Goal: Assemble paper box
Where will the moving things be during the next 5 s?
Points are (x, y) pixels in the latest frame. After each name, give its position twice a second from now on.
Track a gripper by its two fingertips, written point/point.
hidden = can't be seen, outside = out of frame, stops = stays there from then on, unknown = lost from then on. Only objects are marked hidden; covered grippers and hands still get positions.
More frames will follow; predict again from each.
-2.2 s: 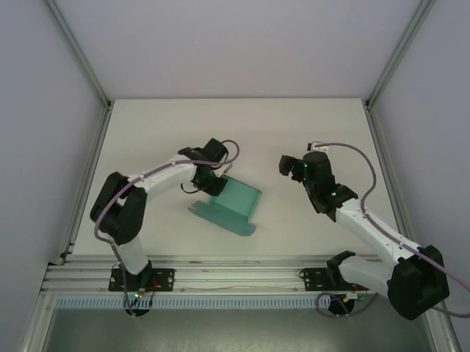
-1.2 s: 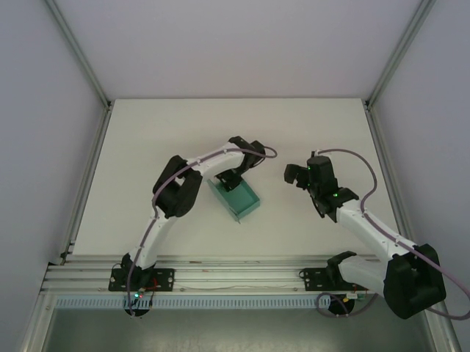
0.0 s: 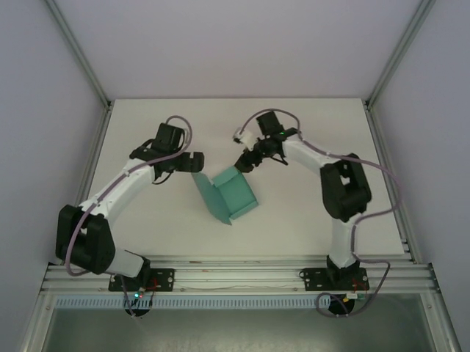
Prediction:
teal paper box: (228, 194) (235, 189) (243, 184) (240, 184) (233, 186) (234, 186) (235, 181) (235, 172) (236, 165) (238, 149) (240, 148)
left gripper: (201, 166)/(201, 168) (207, 146)/(207, 149) (213, 127)/(213, 130) (212, 128)/(211, 132) (204, 147)/(203, 151) (198, 171)/(197, 174) (202, 172)/(201, 175) (202, 172)/(201, 175) (203, 168)/(202, 171) (206, 152)/(205, 155) (211, 151)/(210, 154)
right gripper: (239, 168)/(242, 171) (247, 172)/(252, 174) (255, 175)/(261, 178) (257, 177)/(262, 181) (254, 177)/(257, 182) (250, 177)/(256, 180) (251, 182)/(256, 183) (252, 185)/(259, 184) (252, 179)/(260, 178) (252, 161)/(259, 161) (252, 161)/(259, 161)

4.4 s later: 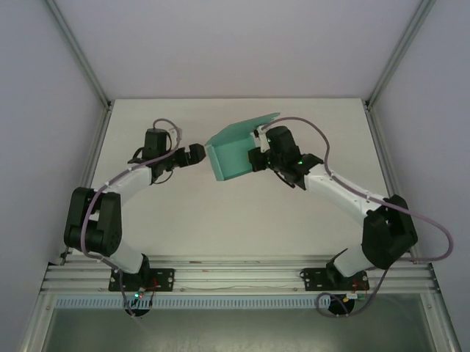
teal paper box: (238, 149) (239, 148) (241, 147) (242, 147) (245, 156) (247, 162) stops
left gripper: (205, 153)/(204, 155) (210, 151)/(209, 154) (215, 150)/(214, 153) (220, 148)/(220, 151) (210, 153)/(209, 156) (201, 156)/(200, 159) (201, 156)/(201, 159) (213, 157)/(212, 160) (222, 150)/(220, 153) (227, 150)/(225, 153) (225, 147)/(223, 150)
right gripper: (252, 161)/(258, 161) (252, 161)/(259, 161) (253, 161)/(259, 161) (253, 161)/(260, 161) (257, 173)/(264, 172) (260, 182)/(268, 181) (261, 180)/(269, 180) (256, 175)/(265, 175) (256, 161)/(258, 164) (264, 149)/(266, 152) (273, 150)/(275, 153)

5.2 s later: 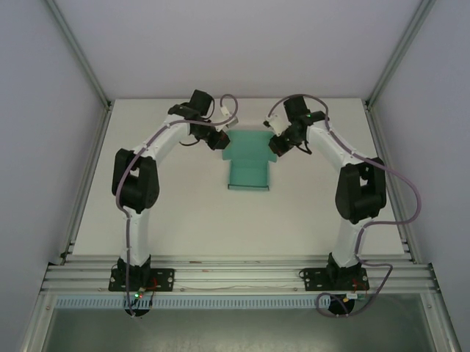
teal paper box: (249, 158) (249, 151) (248, 147) (246, 152) (244, 159) (237, 161) (234, 163) (236, 163) (237, 162) stops
left gripper: (225, 144)/(223, 147) (230, 139)/(229, 142) (232, 138)/(232, 142) (231, 150)/(231, 153) (239, 159)/(238, 163) (230, 143)/(229, 147) (224, 140)/(224, 144) (224, 151)/(224, 154) (223, 155)/(222, 158) (220, 155)/(219, 158) (220, 154)/(218, 160)
right gripper: (273, 148)/(275, 151) (264, 143)/(266, 146) (256, 141)/(259, 144) (253, 150)/(256, 153) (251, 161)/(255, 164) (248, 165)/(252, 167) (247, 171)/(251, 173) (247, 177)/(250, 180) (249, 171)/(252, 176) (256, 156)/(261, 163) (254, 151)/(261, 160)

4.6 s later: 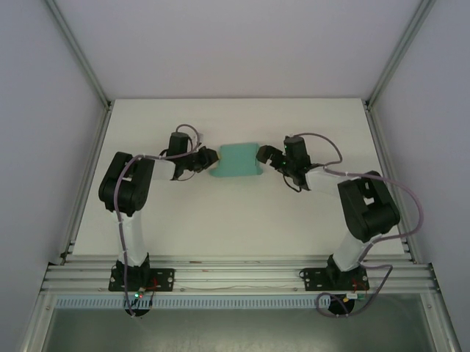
teal paper box: (238, 160) (238, 158) (237, 156) (237, 155) (241, 159) (245, 163) (248, 156) (249, 158) (249, 156) (247, 164) (243, 174)
left gripper: (220, 155)/(219, 158) (220, 154)/(218, 160) (220, 154)/(216, 163) (220, 153)/(215, 165) (240, 148)/(235, 156) (244, 151)/(238, 159) (228, 144)/(239, 176) (226, 143)/(235, 176) (227, 146)/(233, 170) (229, 153)/(230, 173) (230, 161)/(228, 179)
right gripper: (257, 153)/(262, 160) (253, 150)/(261, 160) (250, 147)/(260, 159) (246, 144)/(259, 159) (249, 147)/(263, 163) (255, 152)/(268, 167) (259, 143)/(268, 160) (257, 144)/(263, 162) (257, 141)/(259, 167) (278, 132)/(287, 158) (291, 147)/(298, 160)

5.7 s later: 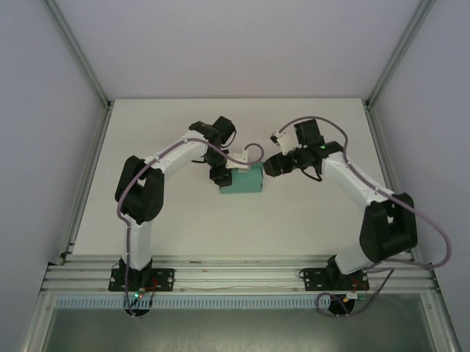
left gripper: (230, 164)/(228, 182) (230, 164)/(228, 182) (230, 164)/(228, 182) (231, 162)/(230, 180) (232, 163)/(231, 179) (232, 164)/(232, 179) (232, 165)/(234, 178) (227, 166)/(227, 176) (222, 166)/(221, 173) (217, 167)/(214, 171) (218, 164)/(216, 168)
right gripper: (266, 167)/(268, 171) (261, 170)/(263, 173) (263, 164)/(265, 168) (262, 168)/(263, 172) (261, 171)/(262, 175) (260, 174)/(261, 178) (259, 177)/(261, 180) (257, 176)/(258, 179) (254, 175)/(256, 178) (252, 174)/(254, 177) (250, 174)/(252, 177)

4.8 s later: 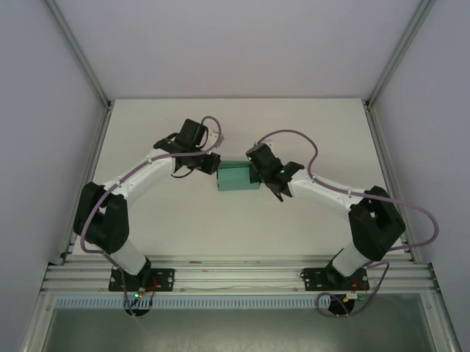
left gripper: (217, 166)/(214, 169) (219, 162)/(217, 166) (220, 166)/(218, 170) (220, 172)/(218, 175) (220, 172)/(218, 175) (220, 172)/(219, 176) (223, 174)/(221, 178) (232, 179)/(231, 182) (222, 169)/(221, 172) stops
right gripper: (251, 174)/(253, 177) (248, 174)/(250, 177) (248, 176)/(250, 180) (250, 180)/(252, 183) (253, 175)/(255, 178) (254, 158)/(255, 161) (255, 165)/(256, 169) (251, 172)/(253, 175) (250, 171)/(252, 175) (255, 166)/(256, 180) (250, 167)/(251, 177)

